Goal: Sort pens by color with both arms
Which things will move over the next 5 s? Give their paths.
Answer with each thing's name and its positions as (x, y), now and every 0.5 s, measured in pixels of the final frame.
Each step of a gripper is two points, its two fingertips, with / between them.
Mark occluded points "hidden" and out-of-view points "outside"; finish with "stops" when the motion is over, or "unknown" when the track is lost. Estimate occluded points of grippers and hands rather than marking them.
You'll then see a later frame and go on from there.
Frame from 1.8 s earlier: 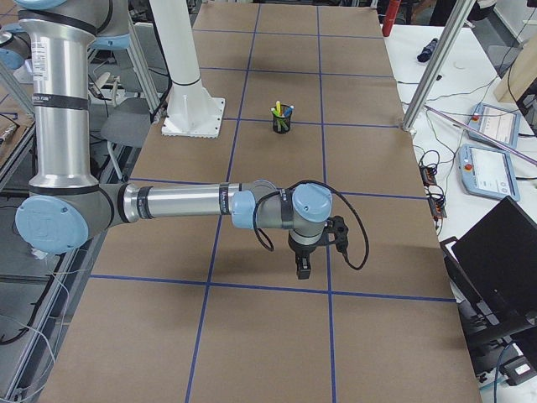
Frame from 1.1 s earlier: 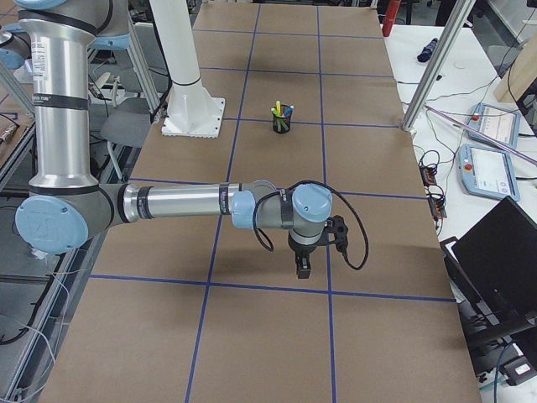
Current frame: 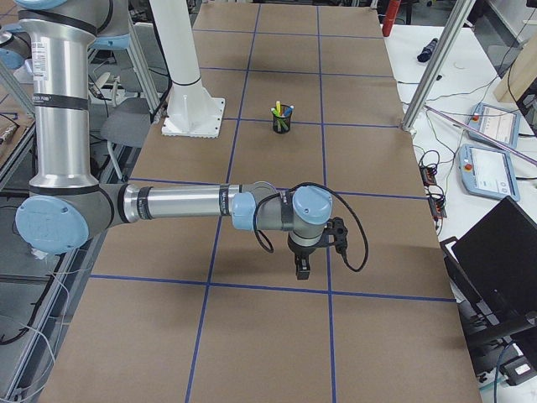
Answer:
robot's right gripper: (296, 244)/(299, 273) (299, 217)/(307, 243) (300, 182)/(308, 205) (301, 135)/(303, 157) (295, 106)/(297, 126) (294, 95)/(296, 110) (297, 98)/(301, 109) (294, 103)/(297, 111) stops

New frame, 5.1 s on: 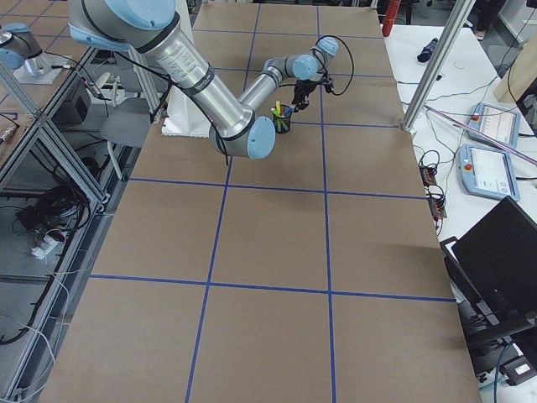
blue marker: (285, 117) (285, 117) (285, 117) (285, 117) (285, 116) (294, 109) (304, 100) (315, 92) (338, 105) (360, 121) (365, 128)
robot's right gripper: (293, 105)/(295, 112) (292, 106)/(294, 113) (292, 106)/(293, 112) (292, 106)/(293, 112) (291, 106)/(292, 109) (291, 101)/(291, 104) (301, 84)/(301, 87) (319, 75)/(320, 78) (338, 98)/(339, 101) (361, 108)/(363, 111) (367, 119)/(368, 122)

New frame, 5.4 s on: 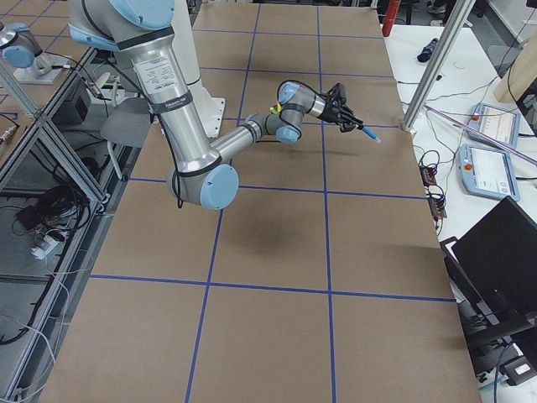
blue marker: (369, 133) (360, 144) (351, 155) (345, 162) (344, 163) (342, 164) (341, 165) (341, 165) hidden hidden hidden
robot's left gripper: outside/(298, 3) outside/(299, 2) outside/(299, 2) outside/(300, 1) outside/(300, 1) outside/(300, 1) outside/(301, 6) (301, 15)/(304, 21) (296, 41)/(302, 47) (291, 60)/(297, 69) (291, 73)/(297, 83)
robot's right gripper: (362, 125)/(363, 128) (355, 134)/(355, 137) (344, 149)/(344, 152) (338, 154)/(338, 157) (337, 152)/(337, 160) (334, 140)/(336, 156) (338, 133)/(342, 152) (346, 139)/(349, 160) (343, 146)/(345, 170) (338, 162)/(341, 187) (335, 172)/(338, 196)

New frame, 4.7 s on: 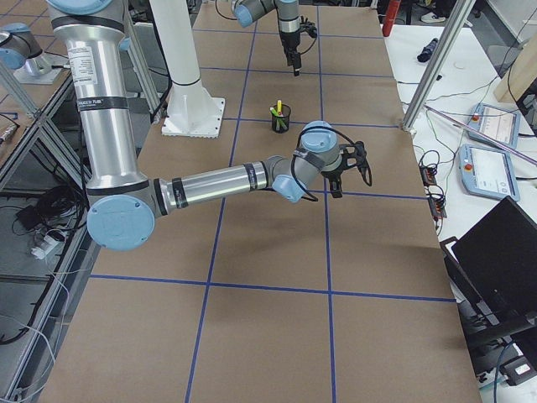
white marker with red cap: (283, 118) (283, 118) (283, 118) (283, 118) (282, 119) (282, 120) (282, 120) (282, 120) (282, 119) (288, 112) (302, 96)
robot's left gripper: (291, 66)/(297, 76) (291, 75)/(298, 86) (290, 84)/(299, 97) (286, 92)/(294, 106) (283, 99)/(290, 115) (280, 103)/(286, 119) (280, 105)/(285, 120) (281, 109)/(284, 118) (281, 111)/(283, 117) (280, 109)/(281, 112) (287, 90)/(288, 94)
robot's right gripper: (336, 168)/(339, 192) (334, 173)/(337, 197) (334, 175)/(337, 199) (333, 176)/(336, 201) stops

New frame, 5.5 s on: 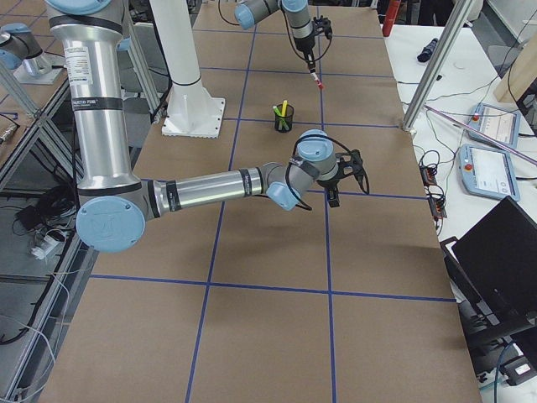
white marker with red cap: (316, 79) (334, 96) (351, 113) (357, 125) (352, 130) (347, 135) (345, 139) (342, 142) stops
robot's left gripper: (314, 70)/(314, 72) (344, 87)/(344, 89) (354, 107)/(355, 109) (348, 119)/(349, 121) (344, 125)/(344, 127) (341, 128)/(341, 131) (339, 125)/(340, 134) (344, 112)/(345, 125) (346, 82)/(346, 94) (344, 51)/(341, 62) (343, 29)/(339, 39)
robot's right gripper: (332, 177)/(336, 202) (334, 176)/(338, 200) (334, 175)/(339, 199) (335, 175)/(339, 200) (335, 176)/(339, 201) (335, 177)/(339, 201) (335, 178)/(339, 202) (337, 173)/(341, 198) (337, 154)/(339, 177) (323, 121)/(321, 143) (292, 95)/(288, 112)

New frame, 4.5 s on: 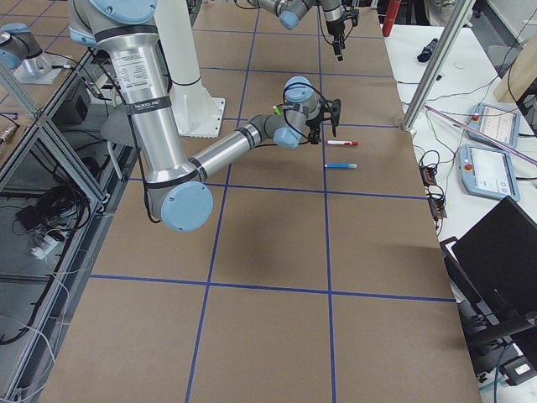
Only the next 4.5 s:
green marker: (281, 118) (281, 118) (281, 118) (281, 118) (281, 118) (281, 117) (285, 115) (289, 113) (297, 104) (307, 89)
yellow marker: hidden hidden (283, 115) (283, 115) (283, 115) (283, 115) (286, 116) (290, 116) (295, 117) (296, 117)
black mesh pen cup: (284, 118) (284, 118) (284, 118) (284, 118) (284, 118) (284, 118) (287, 119) (290, 120) (294, 121) (295, 121)
robot's left gripper: (343, 49)/(341, 60) (343, 27)/(339, 37) (341, 13)/(337, 21) (341, 12)/(337, 20) (340, 12)/(337, 20) (340, 12)/(337, 20) stops
robot's right gripper: (321, 118)/(318, 139) (289, 93)/(285, 111) (273, 95)/(271, 109) (272, 99)/(273, 110) (275, 101)/(277, 110) (276, 104)/(278, 112) (277, 109)/(278, 111) (282, 106)/(282, 108) (293, 94)/(294, 96) (301, 75)/(302, 78)

